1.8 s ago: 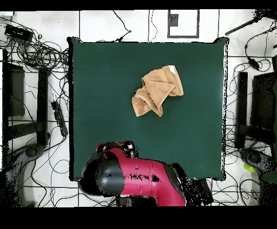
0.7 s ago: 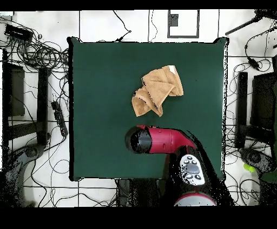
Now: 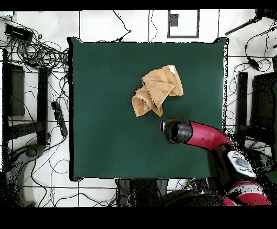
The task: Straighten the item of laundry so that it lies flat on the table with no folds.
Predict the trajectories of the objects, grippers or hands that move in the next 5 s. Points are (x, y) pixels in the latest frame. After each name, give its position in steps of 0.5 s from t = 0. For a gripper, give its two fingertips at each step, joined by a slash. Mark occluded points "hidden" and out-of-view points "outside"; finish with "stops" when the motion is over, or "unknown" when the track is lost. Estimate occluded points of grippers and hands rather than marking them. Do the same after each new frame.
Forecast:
gripper: (166, 124)/(174, 125) (171, 121)/(179, 123) (173, 119)/(178, 122) (167, 115)/(172, 117) (157, 108)/(162, 111) (155, 104)/(160, 106) (157, 103)/(162, 105) (168, 104)/(173, 106) (175, 103)/(180, 105) (175, 101)/(180, 103) (171, 100)/(176, 103)

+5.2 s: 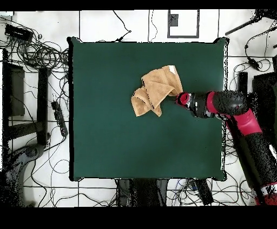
tan towel: (157, 90) (157, 90) (157, 90) (157, 90) (157, 90) (157, 90) (157, 90) (157, 90) (159, 88) (164, 83) (164, 83)
gripper: (170, 99)/(174, 102) (167, 96)/(172, 99) (162, 97)/(167, 100) (159, 100)/(161, 101) (160, 99)/(160, 99) (163, 104)/(163, 104) (144, 111)/(144, 111) (133, 112)/(133, 112) (142, 101)/(142, 101) (147, 96)/(148, 97) (147, 96)/(148, 97)

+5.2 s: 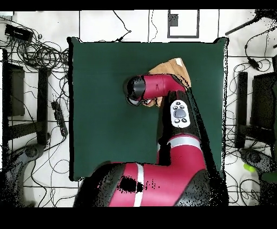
gripper: (146, 97)/(148, 98) (145, 102)/(148, 104) (142, 105)/(148, 110) (148, 100)/(156, 102) (151, 92)/(160, 95) (169, 87)/(178, 88) (167, 79)/(175, 80) (161, 78)/(169, 80) (162, 76)/(170, 79) (167, 77)/(168, 77) (167, 76)/(168, 77)

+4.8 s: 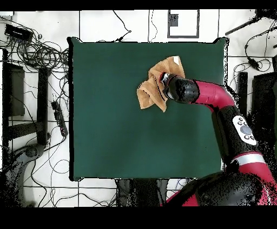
tan towel: (162, 83) (160, 84) (149, 100) (142, 118) (146, 123) stops
gripper: (167, 76)/(168, 77) (165, 78)/(166, 79) (154, 94)/(155, 94) (146, 110)/(146, 110) (140, 130)/(148, 133) (141, 132)/(150, 135) (146, 128)/(155, 132) (157, 124)/(165, 128) (164, 124)/(170, 127) (162, 124)/(167, 127) (157, 124)/(161, 127)

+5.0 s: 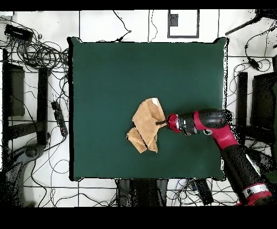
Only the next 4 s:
tan towel: (147, 125) (146, 125) (145, 124) (145, 124) (145, 124) (145, 124) (145, 124) (144, 123) (138, 120)
gripper: (157, 124)/(161, 127) (157, 125)/(157, 125) (155, 123)/(155, 123) (155, 122)/(155, 122) (156, 122)/(156, 122) (157, 122)/(157, 122) (156, 122)/(156, 122) (153, 122)/(153, 122) (148, 117)/(148, 117)

